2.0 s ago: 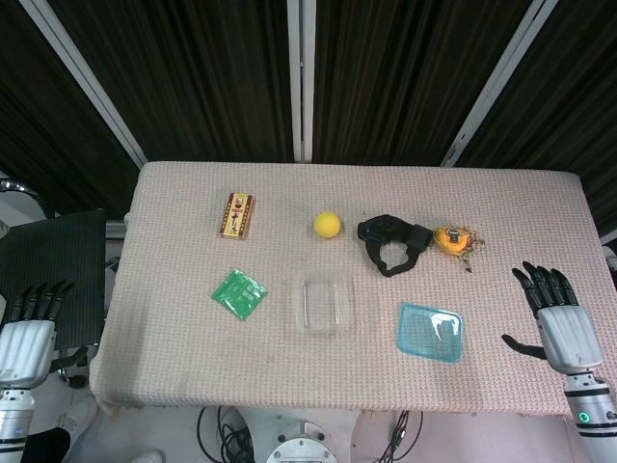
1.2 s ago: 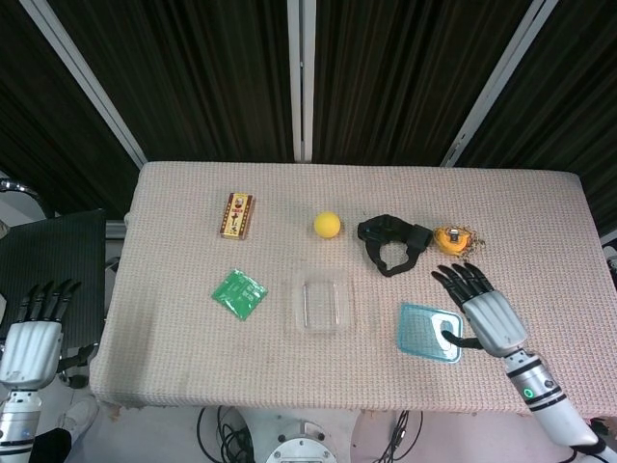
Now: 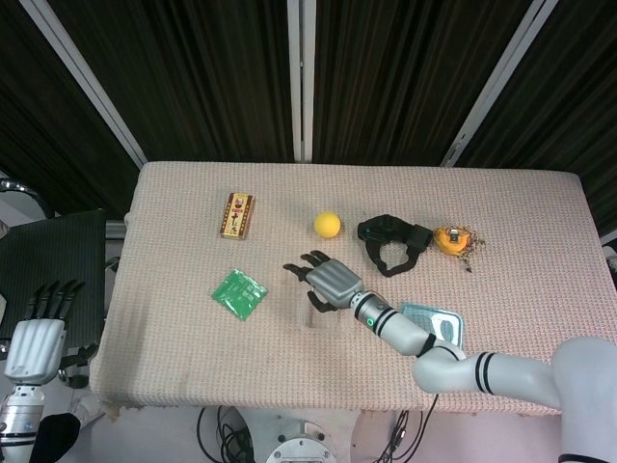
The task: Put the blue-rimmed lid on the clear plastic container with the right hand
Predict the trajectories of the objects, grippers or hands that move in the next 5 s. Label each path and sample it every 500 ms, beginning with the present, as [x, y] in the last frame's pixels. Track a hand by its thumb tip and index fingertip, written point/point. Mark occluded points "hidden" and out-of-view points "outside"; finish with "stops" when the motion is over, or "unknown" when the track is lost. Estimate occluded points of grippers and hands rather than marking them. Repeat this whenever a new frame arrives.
clear plastic container: [328, 302] [352, 309] [353, 309] [349, 304] [346, 300] stops
blue-rimmed lid: [430, 333] [430, 333] [430, 333] [430, 333] [430, 333] [430, 332] [431, 328] [430, 319] [429, 317] [429, 316] [421, 308]
left robot hand: [96, 344]/[84, 283] [106, 342]/[97, 280] [111, 341]/[102, 279] [111, 341]/[100, 280] [109, 342]/[98, 281] [119, 342]/[112, 280] stops
right robot hand: [308, 292]/[283, 266] [355, 303]/[333, 267] [378, 338]/[347, 286] [341, 331]/[309, 278] [349, 332]/[321, 277] [418, 362]/[402, 299] [434, 357]/[422, 296] [438, 344]/[429, 283] [428, 344]/[412, 286] [425, 343]/[411, 286] [417, 335]/[404, 281]

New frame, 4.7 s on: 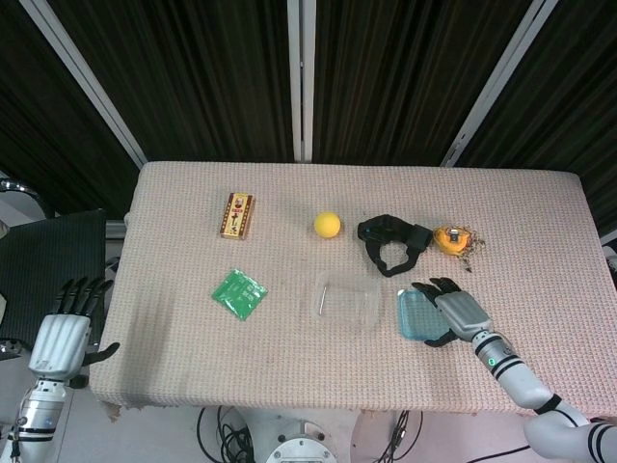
clear plastic container: [346, 300] [344, 300] [333, 298] [325, 297] stops
blue-rimmed lid: [429, 314] [414, 302] [391, 286] [391, 267] [354, 280] [318, 293] [321, 295] [324, 296] stops
right robot hand: [424, 341]/[412, 284] [410, 329]/[397, 279] [388, 312]/[376, 270] [388, 295]/[379, 251] [352, 307]/[339, 263] [318, 320]/[301, 277] [321, 322]/[305, 279] [324, 322]/[309, 280] [323, 323]/[308, 282] [323, 325]/[305, 278] [327, 327]/[303, 270]

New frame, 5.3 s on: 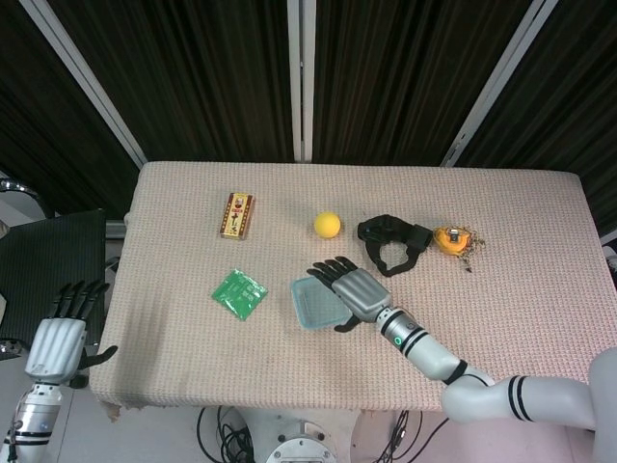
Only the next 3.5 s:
right robot hand: [335, 328]/[307, 271] [335, 360]/[297, 305] [331, 362]/[292, 310] [332, 356]/[295, 302] [324, 329]/[293, 274] [320, 331]/[289, 277] [332, 328]/[303, 272] [374, 313]/[357, 251]

